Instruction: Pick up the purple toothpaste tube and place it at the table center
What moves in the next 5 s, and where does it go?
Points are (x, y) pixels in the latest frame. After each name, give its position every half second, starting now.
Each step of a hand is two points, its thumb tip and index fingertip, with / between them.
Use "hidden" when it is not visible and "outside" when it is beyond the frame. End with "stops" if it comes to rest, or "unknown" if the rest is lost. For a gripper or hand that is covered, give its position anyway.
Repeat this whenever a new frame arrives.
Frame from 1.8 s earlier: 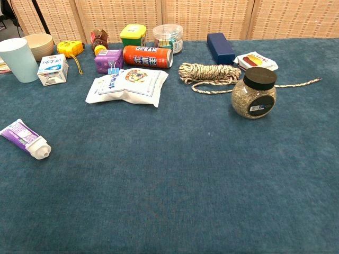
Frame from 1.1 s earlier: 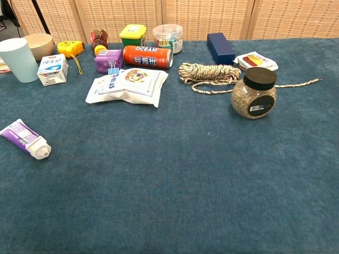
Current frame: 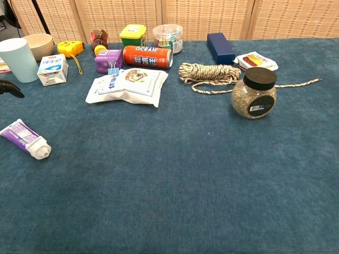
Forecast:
purple toothpaste tube: (26, 139) (26, 139) (31, 136) (37, 132) (38, 131) (38, 131) (38, 131) (37, 132) (42, 128) (44, 108) (54, 84)
left robot hand: (0, 142)/(24, 97) (12, 150)/(39, 108) (36, 148)/(61, 109) (57, 137)/(79, 99) (54, 139)/(69, 109) (51, 142)/(60, 118) (49, 143)/(58, 120) (47, 140)/(57, 121) (53, 134)/(62, 116) (55, 113)/(63, 95) (65, 89)/(74, 70)

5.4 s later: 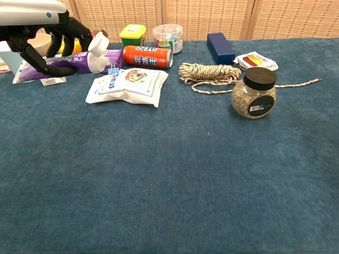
purple toothpaste tube: (64, 65) (94, 53) (117, 57) (129, 61) (139, 63) (147, 65) (152, 67) (155, 69) (157, 71) (159, 73) (160, 71)
left robot hand: (76, 70)/(86, 50) (104, 59)/(117, 39) (127, 63)/(141, 47) (140, 67)/(154, 51) (151, 69)/(165, 54) (158, 71)/(172, 57) (164, 74)/(177, 59) (167, 75)/(179, 60) (168, 77)/(181, 63) (170, 80)/(182, 66) (170, 77)/(182, 63)
right robot hand: outside (307, 98)/(279, 45) (293, 96)/(268, 32) (279, 96)/(251, 29) (262, 101)/(232, 35) (246, 105)/(213, 40) (236, 107)/(200, 40) (231, 112)/(194, 49) (229, 115)/(192, 56) (227, 115)/(190, 59) (229, 122)/(192, 68)

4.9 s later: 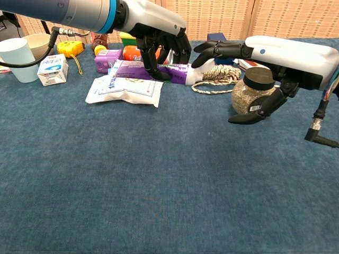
purple toothpaste tube: (160, 71) (159, 68) (157, 64) (153, 63) (150, 61) (151, 53) (153, 49) (158, 48) (167, 48) (179, 48) (191, 47)
left robot hand: (171, 77)/(182, 64) (169, 75)/(180, 61) (169, 70)/(180, 56) (164, 70)/(175, 55) (160, 66)/(172, 52) (162, 58)/(172, 43) (164, 54)/(174, 39) (169, 54)/(179, 39) (178, 54)/(189, 38) (190, 54)/(202, 37) (202, 52)/(213, 36)
right robot hand: (229, 121)/(192, 66) (228, 125)/(192, 74) (228, 126)/(193, 75) (238, 116)/(206, 64) (252, 96)/(227, 32) (262, 67)/(249, 22) (280, 18)/(266, 12) (301, 1)/(270, 4) (318, 0)/(274, 1) (313, 0)/(268, 0) (297, 0)/(256, 0)

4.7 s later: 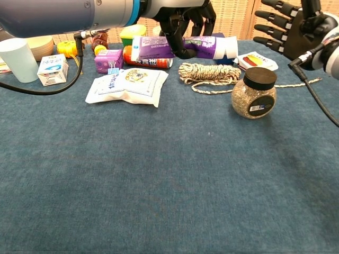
purple toothpaste tube: (184, 48) (195, 47) (202, 47) (208, 49) (211, 50) (212, 50) (211, 51) (210, 51) (207, 52) (196, 55) (171, 66)
left robot hand: (195, 53)/(207, 37) (207, 52)/(217, 35) (213, 53)/(222, 36) (219, 54)/(228, 37) (223, 55)/(231, 38) (224, 55)/(232, 38) (224, 55)/(232, 38) (224, 54)/(233, 36) (223, 53)/(231, 37) (210, 56)/(220, 39) (185, 69)/(195, 52)
right robot hand: (306, 0)/(262, 1) (291, 0)/(252, 0) (284, 0)/(248, 0) (275, 0)/(242, 0) (266, 0)/(234, 0) (263, 0)/(232, 0) (260, 0)/(231, 0) (257, 0)/(229, 0) (257, 0)/(228, 0) (267, 0)/(237, 0) (283, 0)/(255, 0)

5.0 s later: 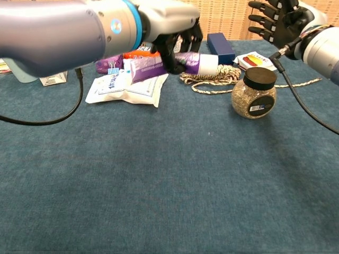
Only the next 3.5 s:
purple toothpaste tube: (171, 66) (169, 95) (191, 119) (196, 123) stops
left robot hand: (185, 69)/(195, 52) (176, 90)/(188, 72) (171, 72)/(192, 54) (95, 43)/(122, 27) outside outside outside outside
right robot hand: (283, 0)/(255, 0) (298, 0)/(270, 0) (306, 0)/(280, 0) (289, 1)/(283, 0) (307, 46)/(324, 5) outside outside outside

